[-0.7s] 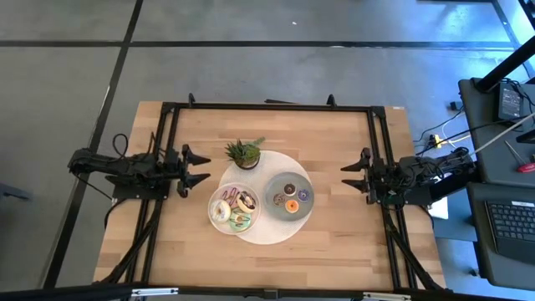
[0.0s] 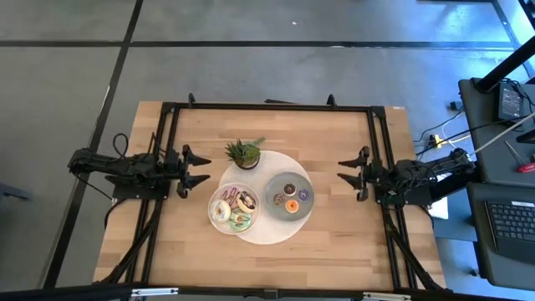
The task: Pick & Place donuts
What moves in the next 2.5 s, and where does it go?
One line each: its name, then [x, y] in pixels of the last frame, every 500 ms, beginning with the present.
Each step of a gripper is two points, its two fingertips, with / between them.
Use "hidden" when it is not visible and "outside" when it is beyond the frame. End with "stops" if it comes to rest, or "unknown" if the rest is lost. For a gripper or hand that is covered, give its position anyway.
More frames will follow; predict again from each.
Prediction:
robot's left gripper: [211, 162]/[211, 175] [211, 161]/[211, 175] [209, 152]/[211, 165] stops
robot's right gripper: [337, 174]/[338, 164] [341, 154]/[346, 146] stops

